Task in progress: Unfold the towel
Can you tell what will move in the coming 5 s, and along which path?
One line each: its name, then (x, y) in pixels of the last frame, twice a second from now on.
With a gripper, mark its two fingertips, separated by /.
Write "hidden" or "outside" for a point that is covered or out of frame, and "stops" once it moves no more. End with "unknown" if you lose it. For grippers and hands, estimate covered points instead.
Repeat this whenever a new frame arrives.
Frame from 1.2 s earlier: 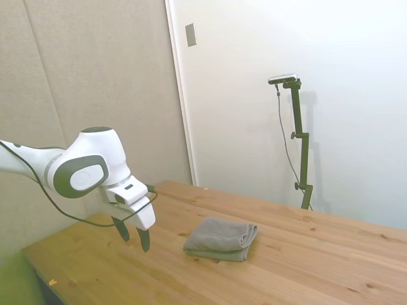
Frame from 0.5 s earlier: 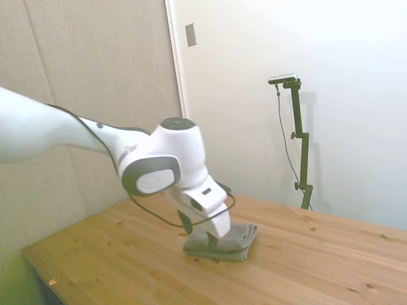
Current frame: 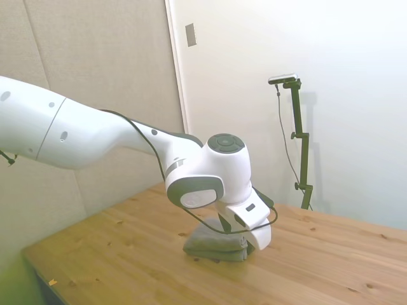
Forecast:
grey towel: (221, 239) (221, 239) (219, 238) (218, 238) (217, 237) (207, 235) (200, 232) (196, 235) (193, 238) stops
gripper: (250, 252)/(230, 233) (244, 252)/(225, 233) (240, 250)/(225, 235) (235, 244)/(228, 238) (212, 217)/(211, 217) (177, 219)/(177, 219) (160, 214)/(160, 214) (148, 224)/(148, 224) (140, 226)/(136, 227) (149, 218)/(136, 220) (161, 232)/(139, 229)

